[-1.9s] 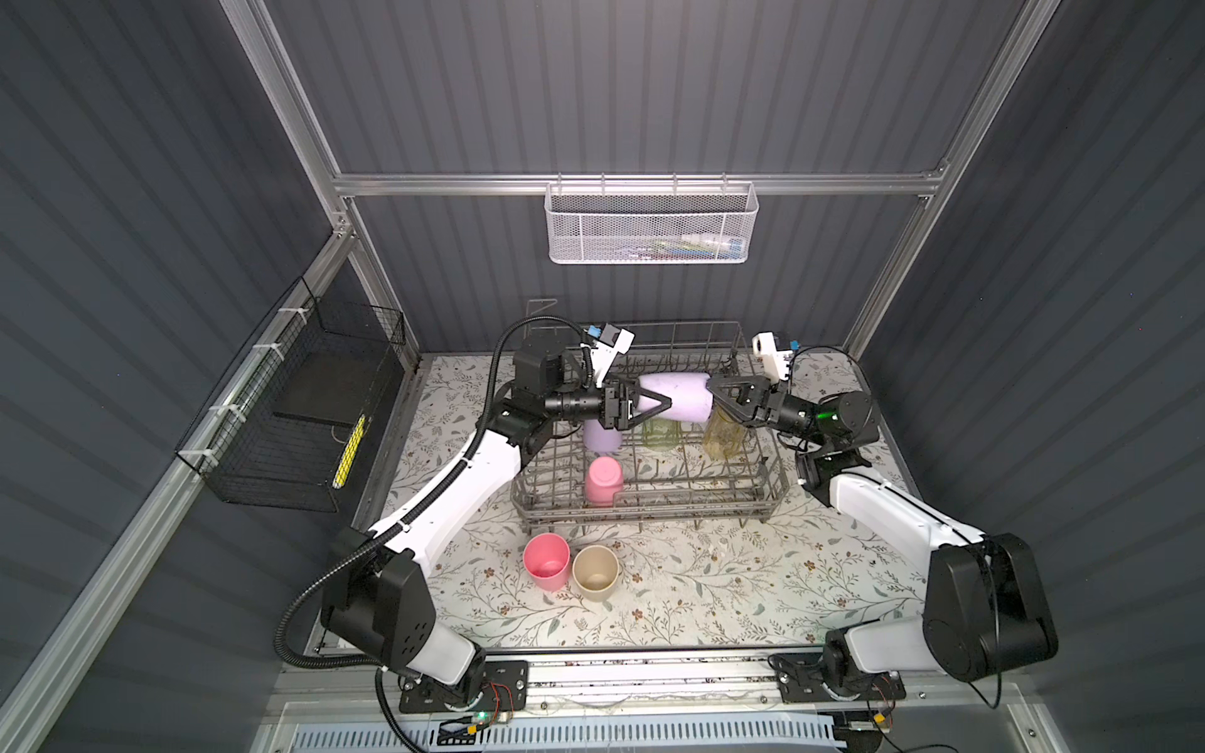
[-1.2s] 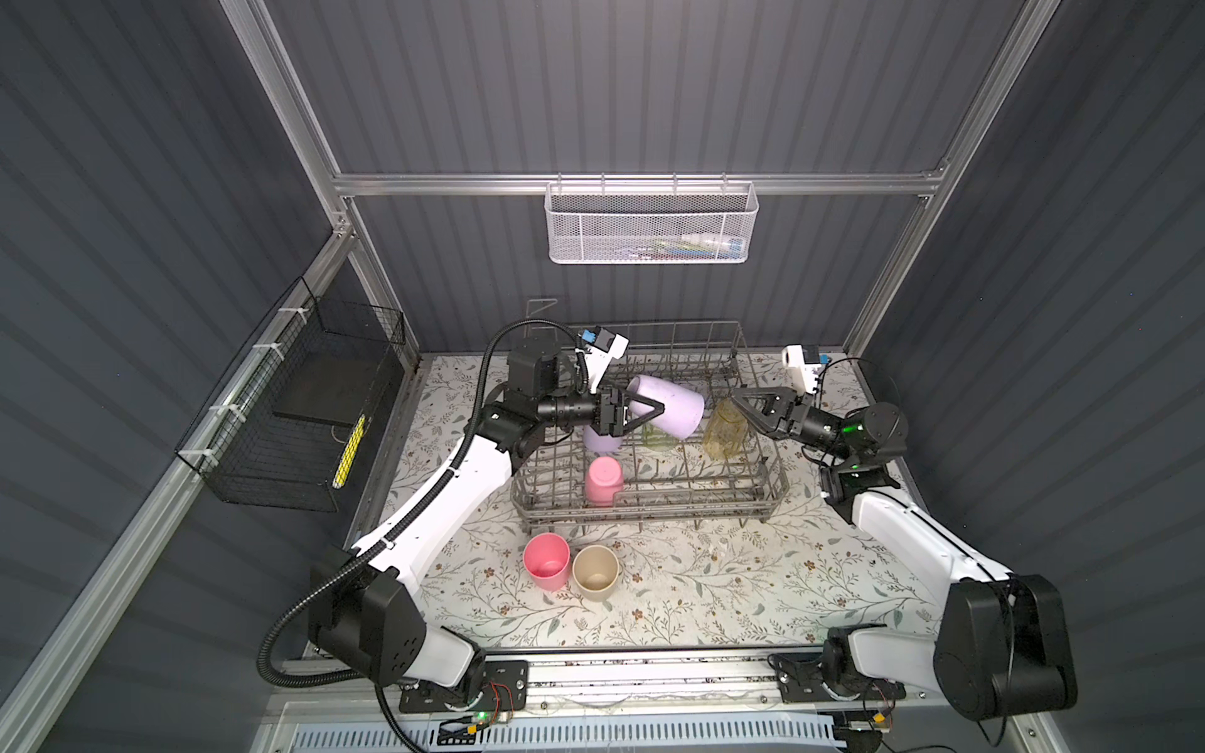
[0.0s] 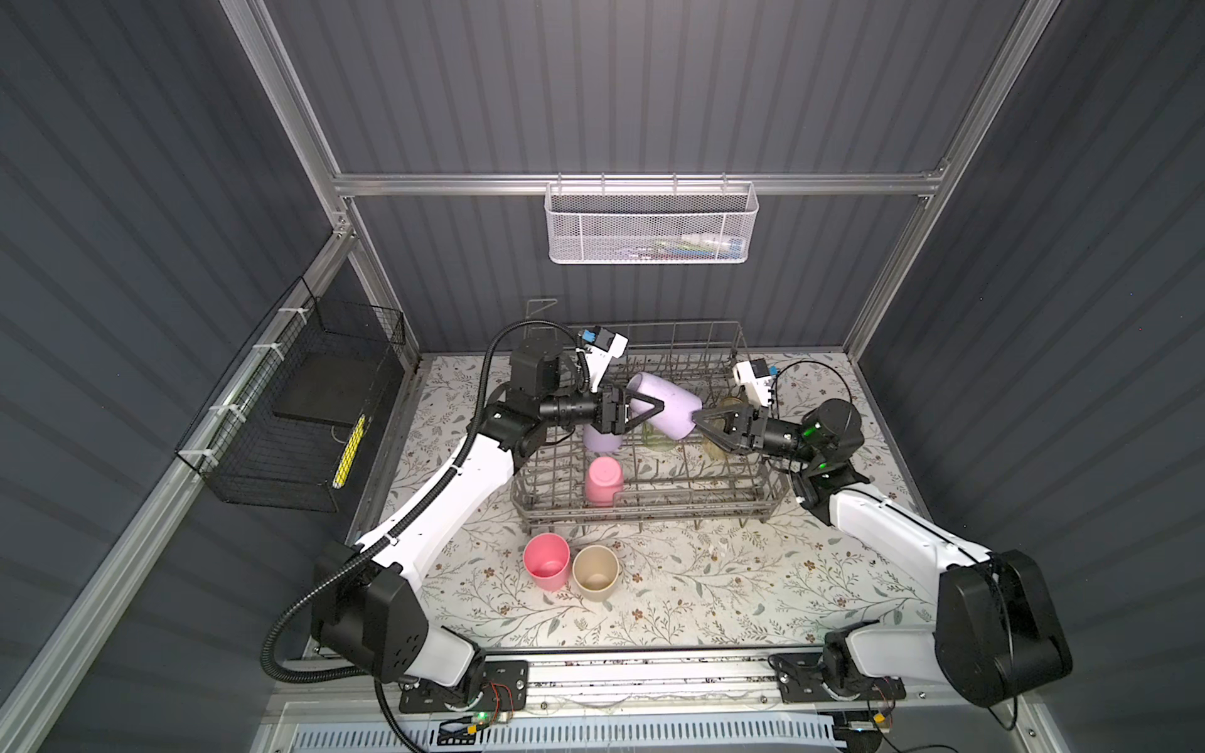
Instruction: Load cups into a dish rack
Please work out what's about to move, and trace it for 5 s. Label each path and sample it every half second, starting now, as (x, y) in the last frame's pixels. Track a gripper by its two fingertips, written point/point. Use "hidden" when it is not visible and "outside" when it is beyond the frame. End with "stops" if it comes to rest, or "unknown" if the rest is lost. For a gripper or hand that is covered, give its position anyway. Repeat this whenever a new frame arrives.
lavender cup: (666, 407) (668, 403) (670, 412) (673, 415) (676, 418) (674, 418) (676, 421) (674, 424) (672, 425) (674, 427) (683, 432)

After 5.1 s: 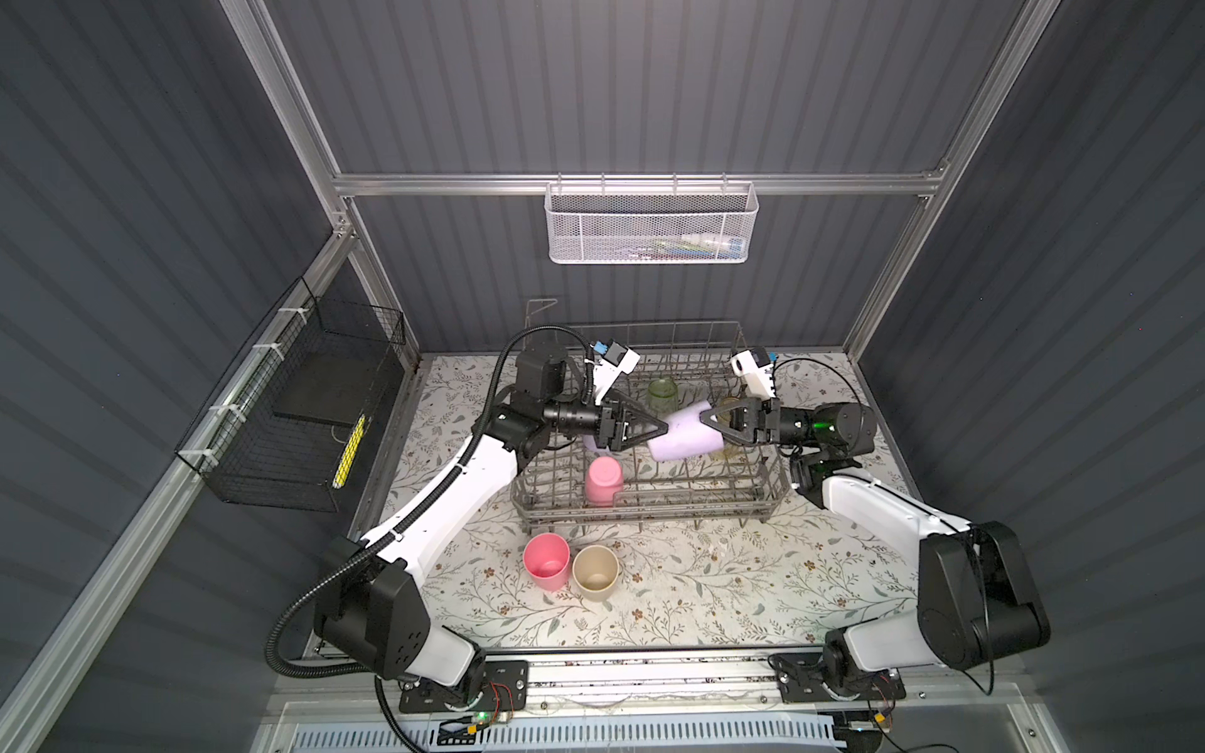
lavender cup: (685, 433) (663, 488) (663, 488) (663, 488) (663, 488) (663, 488) (663, 488) (664, 489) (660, 488) (659, 473) (690, 409)
robot's left gripper: (658, 415)/(667, 428) (660, 416)/(666, 424) (651, 412)/(668, 422) (644, 449)/(669, 449) (640, 473)/(668, 469) (639, 481)/(668, 475) (646, 490)/(672, 484) (653, 491)/(664, 488) (664, 478)/(665, 477) (669, 464)/(671, 463) (694, 396)/(695, 396)
robot's right gripper: (700, 420)/(697, 421) (705, 423)/(702, 424) (698, 420)/(702, 420) (716, 439)/(725, 440) (739, 435)/(749, 438) (746, 440)/(756, 442) (750, 446)/(759, 448) (750, 448)/(758, 452) (749, 447)/(757, 450) (750, 443)/(758, 446) (750, 428)/(758, 432)

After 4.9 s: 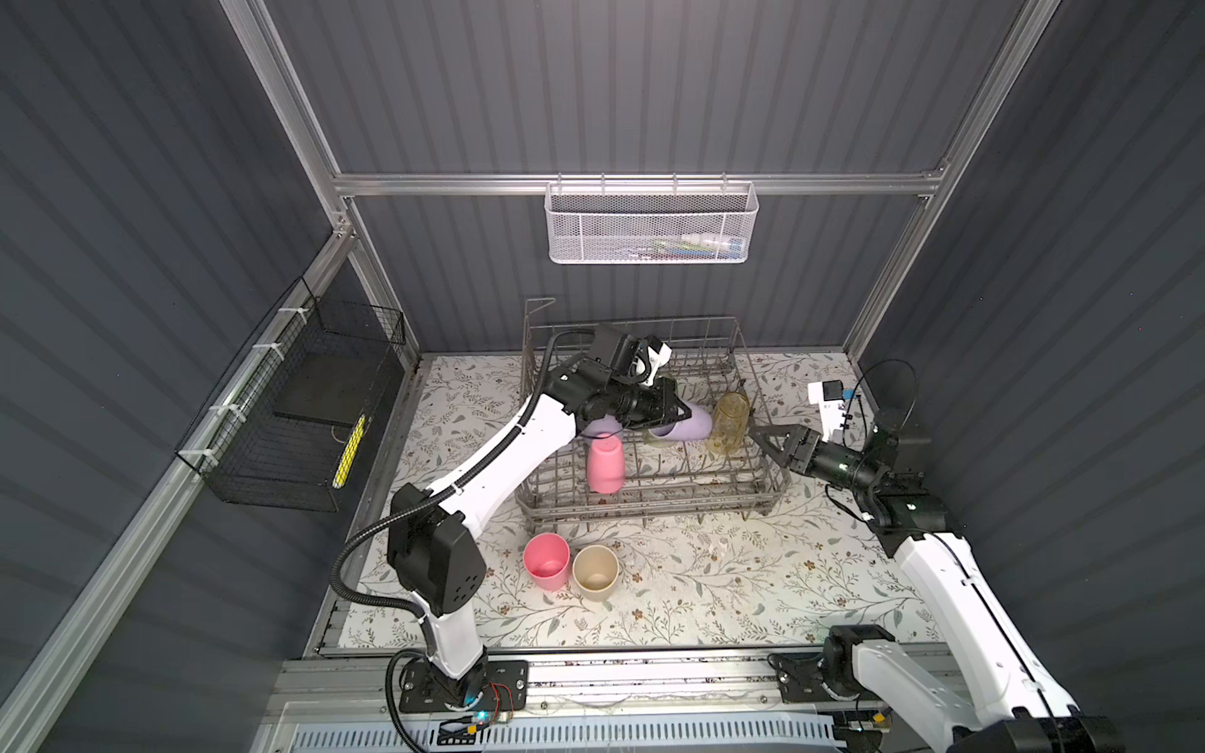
lavender cup: (682, 422) (708, 386) (715, 392) (722, 392) (725, 396) (725, 398) (723, 401) (726, 400) (741, 401) (743, 428) (746, 456)
robot's left gripper: (688, 412)/(689, 411) (698, 381)/(699, 381) (701, 389)/(702, 389) (705, 387)/(706, 387) (709, 393)/(710, 393) (710, 394)/(710, 394) (709, 399)/(709, 398) (708, 400)/(709, 399) (668, 387)/(670, 386) (660, 396)/(662, 395) (659, 398)/(662, 397)
robot's right gripper: (751, 431)/(759, 435) (752, 415)/(752, 422) (751, 400)/(740, 409) (742, 404)/(731, 410) (731, 396)/(721, 404) (723, 394)/(713, 402) (721, 393)/(712, 401) (722, 392)/(714, 399) (743, 391)/(736, 397) (749, 422)/(772, 424) (738, 443)/(770, 440)

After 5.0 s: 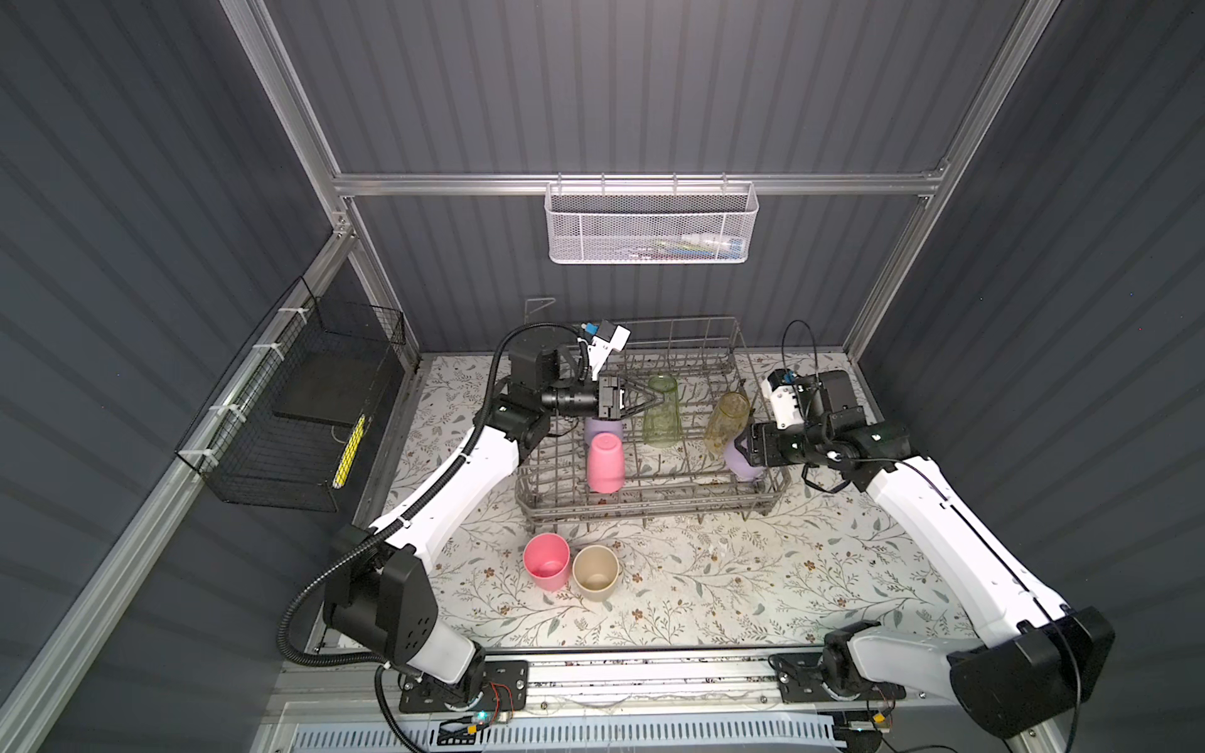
robot's left gripper: (659, 398)/(662, 397) (659, 398)/(661, 398) (659, 400)/(662, 400) (658, 404)/(661, 404) (657, 406)/(659, 406) (656, 406)/(659, 406) (656, 406)/(659, 406) (654, 409)/(657, 409) (624, 425)/(630, 425) (564, 495)/(573, 495) (552, 541)/(564, 539)
robot's right gripper: (738, 443)/(770, 440) (728, 441)/(760, 436) (726, 446)/(758, 441) (724, 452)/(755, 447) (720, 456)/(752, 451) (719, 462)/(751, 457) (718, 462)/(757, 456) (735, 443)/(778, 438) (747, 437)/(790, 429) (723, 456)/(761, 444) (710, 454)/(747, 441)

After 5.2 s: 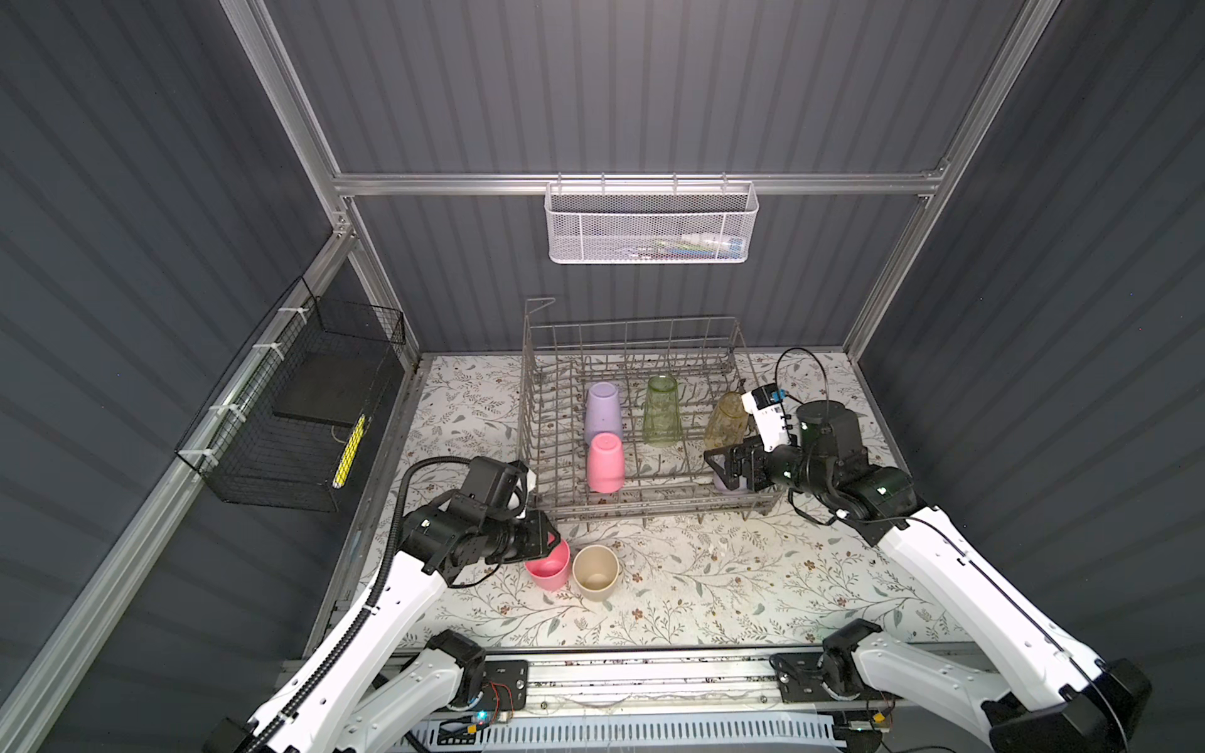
pink cup: (546, 561) (546, 561) (546, 558) (546, 556) (545, 548) (557, 521) (615, 467) (657, 428) (667, 416) stops
robot's left gripper: (542, 541)/(558, 538) (509, 555)/(532, 549) (520, 560)/(533, 557) (525, 558)/(531, 555) (523, 559)/(524, 558) (529, 532)/(529, 532) (588, 455)/(588, 455) (632, 417)/(632, 417) (639, 414)/(640, 414) stops
robot's right gripper: (705, 455)/(741, 443) (701, 458)/(736, 446) (698, 457)/(734, 445) (698, 457)/(733, 445) (697, 457)/(733, 445) (687, 454)/(720, 442) (690, 435)/(706, 427) (700, 428)/(703, 423) (691, 422)/(688, 422) (683, 413)/(674, 414) (675, 409)/(666, 411)

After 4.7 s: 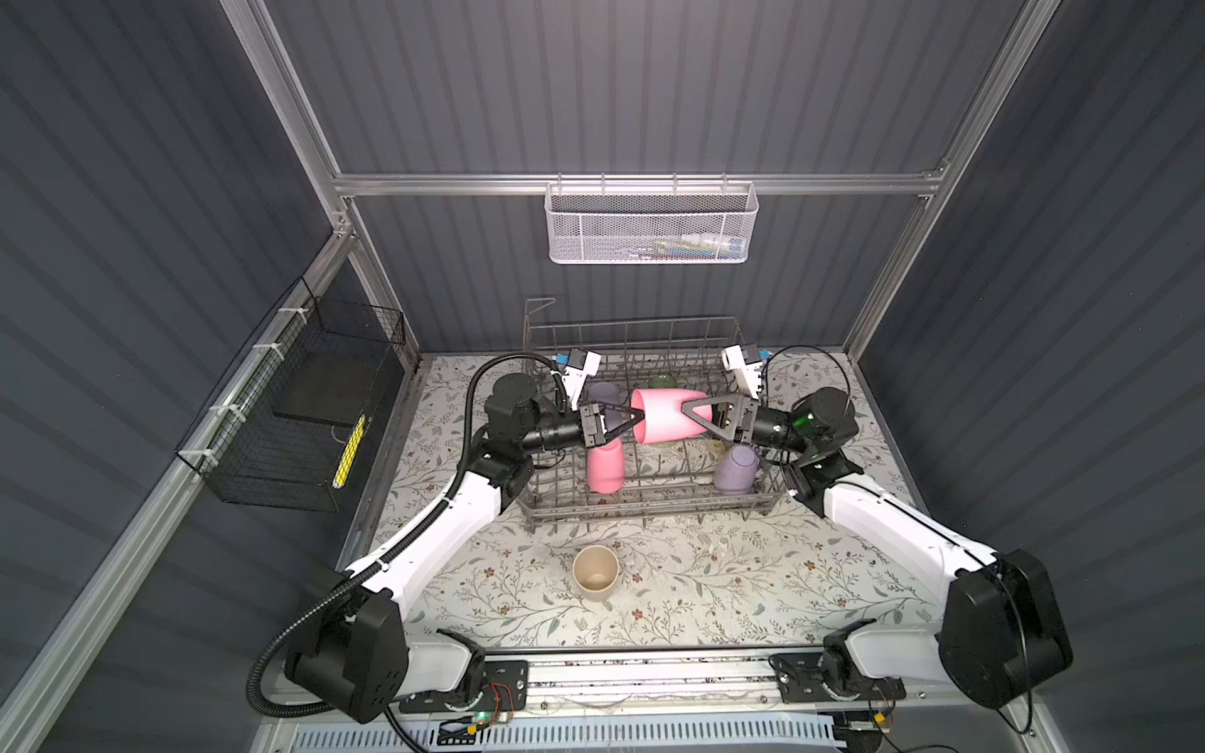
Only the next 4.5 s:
pink cup: (670, 416) (672, 414) (670, 414) (680, 411) (697, 411) (701, 433) (687, 441) (676, 448) (672, 455) (666, 463)
robot's left gripper: (643, 414)/(643, 414) (643, 413)/(643, 413) (643, 414)/(643, 414) (639, 417)/(640, 417) (624, 421)/(629, 421) (608, 420)/(617, 422) (602, 425)/(611, 428) stops
robot's right gripper: (682, 410)/(672, 410) (672, 410)/(663, 412) (669, 409)/(661, 411) (680, 408)/(671, 409) (707, 401)/(704, 401) (694, 422)/(719, 417) (677, 435)/(704, 425) (665, 444)/(691, 433) (658, 456)/(684, 444) (655, 463)/(680, 450)

